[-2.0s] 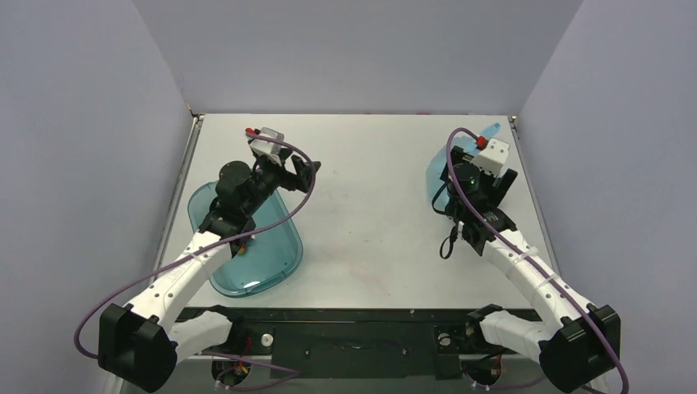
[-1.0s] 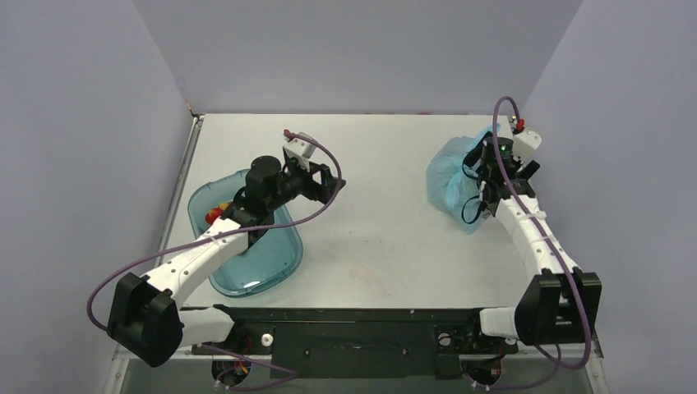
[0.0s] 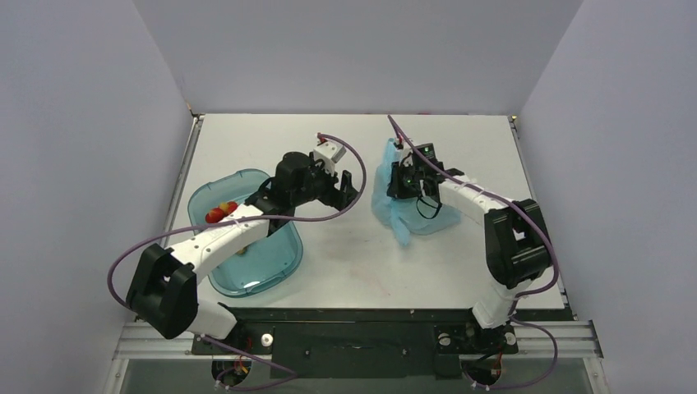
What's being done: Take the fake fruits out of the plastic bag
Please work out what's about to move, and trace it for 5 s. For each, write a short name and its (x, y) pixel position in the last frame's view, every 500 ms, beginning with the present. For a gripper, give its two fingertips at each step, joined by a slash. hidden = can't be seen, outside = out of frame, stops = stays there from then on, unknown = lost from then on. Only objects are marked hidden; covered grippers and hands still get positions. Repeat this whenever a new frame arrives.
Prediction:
light blue plastic bag: (412, 199) (405, 199) (405, 200) (400, 207) (398, 209) (393, 206) (394, 199) stops
robot's left gripper: (339, 180)/(359, 194) (352, 197)/(370, 210) (368, 218)/(382, 228) (366, 217)/(378, 224) (369, 218)/(371, 219) (370, 212)/(371, 212) (343, 190)/(345, 190) (342, 192)/(348, 192) (327, 192)/(352, 202) (343, 187)/(375, 200) (343, 175)/(368, 201)
robot's right gripper: (388, 193)/(391, 193) (397, 195)/(413, 194) (396, 202)/(398, 201) (379, 203)/(380, 203) (383, 218)/(395, 216) (394, 209)/(396, 209) (445, 198)/(447, 199) (440, 197)/(442, 198) (434, 201)/(453, 204) (400, 214)/(423, 215) (410, 204)/(429, 210)

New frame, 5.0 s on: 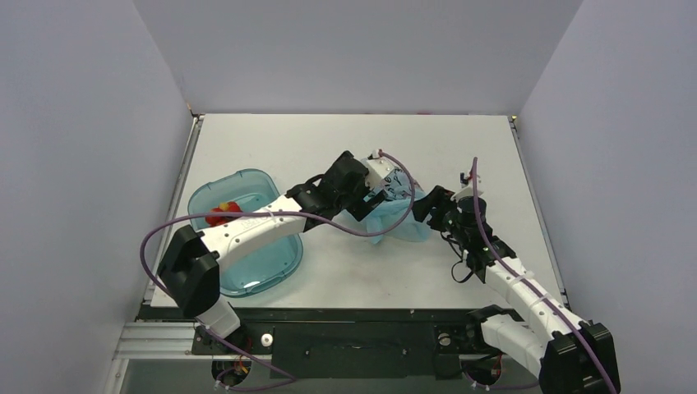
light blue plastic bag: (393, 200) (390, 200) (400, 201) (413, 202) (414, 202) (414, 202) (413, 201) (414, 199) (413, 202) stops
robot's left gripper: (343, 176)/(366, 202) (339, 193)/(350, 212) (358, 201)/(359, 203) (384, 223)/(386, 224) (391, 231)/(393, 232) (391, 231)/(392, 232) (391, 233)/(392, 234) (380, 217)/(382, 218) (369, 209)/(389, 226) (403, 188)/(413, 224) (404, 205)/(406, 227)
robot's right gripper: (411, 204)/(429, 210) (413, 203)/(430, 207) (400, 209)/(416, 218) (407, 203)/(417, 217) (417, 201)/(423, 216) (416, 204)/(422, 217) (417, 210)/(418, 211) (471, 199)/(471, 200) (466, 205)/(468, 207) (457, 210)/(461, 214) (449, 214)/(454, 217)

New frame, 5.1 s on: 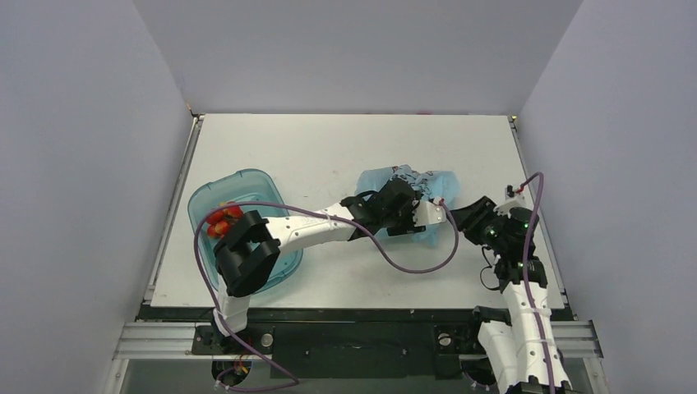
light blue plastic bag: (408, 204) (408, 204) (406, 187) (399, 189) (394, 197) (396, 197) (396, 197) (396, 197) (399, 185) (411, 154) (398, 186)
green toy watermelon: hidden hidden hidden hidden hidden hidden hidden hidden hidden (420, 196) (419, 214)
robot's left gripper: (405, 208)/(407, 224) (398, 218)/(401, 223) (364, 162)/(366, 163) (361, 118)/(362, 118) (331, 179)/(351, 174) (337, 167)/(370, 189) (338, 146)/(373, 161) (328, 136)/(362, 143) (349, 130)/(351, 130) (342, 58)/(344, 58) (337, 135)/(339, 135)
robot's right gripper: (445, 213)/(453, 219) (425, 214)/(433, 223) (447, 162)/(448, 163) (456, 122)/(457, 123) (429, 190)/(438, 192) (422, 196)/(441, 197) (435, 191)/(458, 194) (438, 182)/(456, 185) (449, 175)/(452, 176) (482, 109)/(485, 110) (436, 184)/(444, 184)

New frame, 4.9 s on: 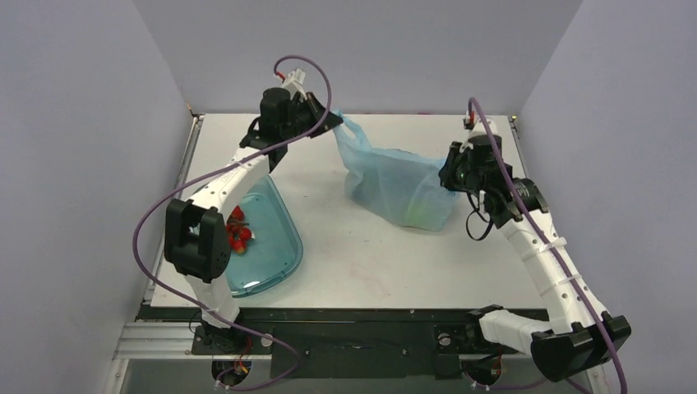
light blue plastic bag: (400, 184) (394, 191) (392, 192) (389, 196) (386, 202) (384, 198) (384, 199) (382, 199) (377, 203) (381, 199) (381, 198)
green toy watermelon: (419, 212) (418, 217) hidden (375, 190) (374, 199) (378, 195) (378, 195) hidden (378, 200) (385, 198) (385, 198)
robot's left gripper: (341, 119)/(342, 119) (329, 148)/(330, 148) (329, 155)/(330, 155) (328, 152)/(329, 152) (314, 157)/(330, 155) (342, 200)/(360, 207) (375, 209)/(390, 213) (378, 197)/(387, 198) (358, 221)/(368, 221) (372, 187)/(393, 189) (372, 188)/(397, 193)
robot's right gripper: (441, 172)/(446, 173) (433, 179)/(461, 177) (378, 162)/(391, 161) (379, 219)/(383, 218) (370, 224)/(382, 222) (384, 221)/(395, 220) (388, 224)/(390, 224) (388, 197)/(389, 197) (395, 212)/(397, 213) (399, 217)/(401, 218) (400, 216)/(401, 216)

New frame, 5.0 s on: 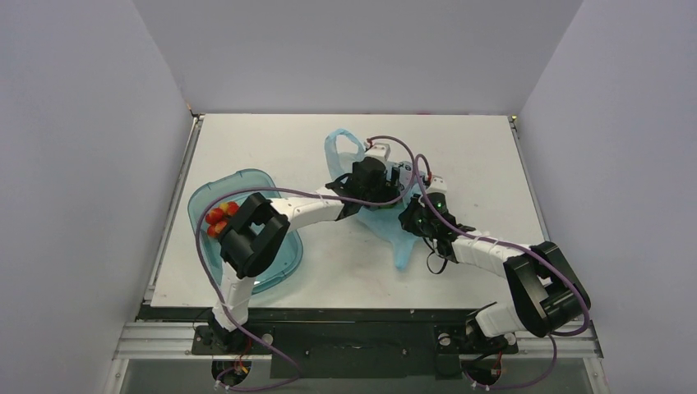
green toy watermelon: (384, 198) (387, 197) (380, 200) (351, 215) (282, 226) hidden hidden hidden (272, 261) stops
robot's left gripper: (372, 188)/(397, 193) (376, 188)/(398, 193) (368, 190)/(390, 195) (332, 206)/(354, 212) (263, 232)/(289, 228) (259, 253)/(284, 246) (255, 253)/(288, 242) (315, 221)/(346, 222) (378, 194)/(402, 200) (372, 192)/(386, 195) (363, 185)/(381, 190)

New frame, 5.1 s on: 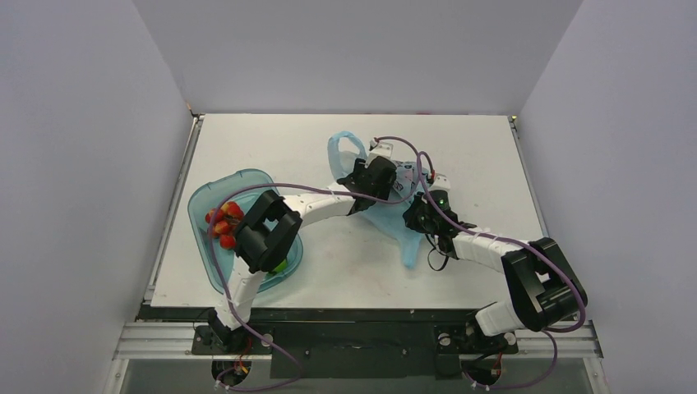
dark red toy fruit: hidden hidden hidden hidden (342, 199) hidden hidden hidden hidden hidden (274, 230)
robot's left gripper: (362, 184)/(380, 188) (357, 186)/(377, 191) (360, 191)/(374, 195) (375, 191)/(387, 193) (344, 204)/(357, 206) (271, 224)/(290, 221) (258, 237)/(284, 231) (261, 233)/(289, 227) (274, 214)/(301, 208) (328, 219)/(352, 222) (368, 218)/(391, 225)
robot's right gripper: (404, 214)/(406, 215) (404, 216)/(405, 216) (403, 216)/(405, 216) (403, 216)/(405, 216) (403, 216)/(405, 216) (403, 216)/(404, 216) (403, 216)/(404, 216) (403, 216)/(404, 216) (398, 219)/(399, 219) (411, 205)/(430, 208) (414, 213)/(420, 214)

